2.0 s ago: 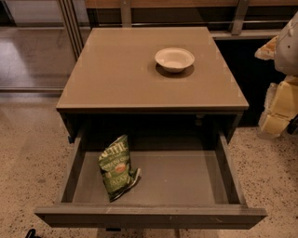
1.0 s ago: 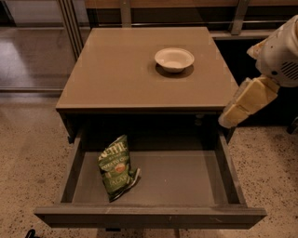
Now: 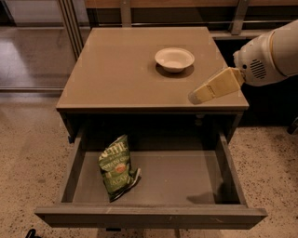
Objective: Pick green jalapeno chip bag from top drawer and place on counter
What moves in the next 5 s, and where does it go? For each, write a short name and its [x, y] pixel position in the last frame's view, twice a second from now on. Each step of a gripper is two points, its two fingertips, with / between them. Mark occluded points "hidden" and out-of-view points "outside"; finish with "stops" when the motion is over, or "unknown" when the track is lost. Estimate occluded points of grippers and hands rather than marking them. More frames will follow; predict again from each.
robot gripper: [191, 99]/[235, 55] [182, 114]/[224, 78] [169, 131]/[207, 97] [158, 143]/[194, 110] [146, 152]/[181, 121] [139, 153]/[173, 122] [136, 157]/[169, 128] [117, 163]/[151, 136] [103, 169]/[136, 142] [101, 171]/[132, 144] [99, 172]/[129, 146]

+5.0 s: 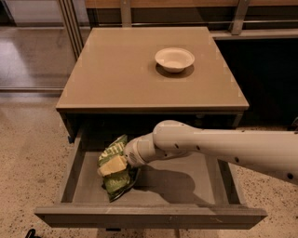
green jalapeno chip bag: [118, 168] [118, 168] [118, 168] [116, 168] [115, 171] [110, 164] [115, 158] [116, 153] [135, 125] [157, 97] [175, 83]
robot gripper: [99, 172]/[129, 146] [105, 165]/[117, 154] [108, 162]/[113, 157] [108, 163]/[113, 158] [107, 166]/[112, 161] [104, 162]/[110, 156] [110, 157]/[116, 152] [112, 152]/[118, 147] [131, 126]/[137, 121] [153, 99]/[160, 94] [170, 82]/[177, 79]

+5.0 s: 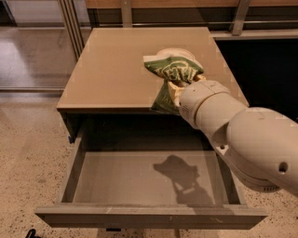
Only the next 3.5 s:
green jalapeno chip bag: [175, 83] [181, 70] [187, 60] [190, 56] [187, 55] [185, 56] [184, 57] [191, 58]
robot gripper: [170, 82]/[177, 79] [175, 70]/[183, 67] [181, 59]/[188, 57] [184, 55]/[191, 53] [182, 54]/[188, 52] [180, 55]/[187, 52] [178, 55]/[187, 52] [167, 57]/[201, 48]

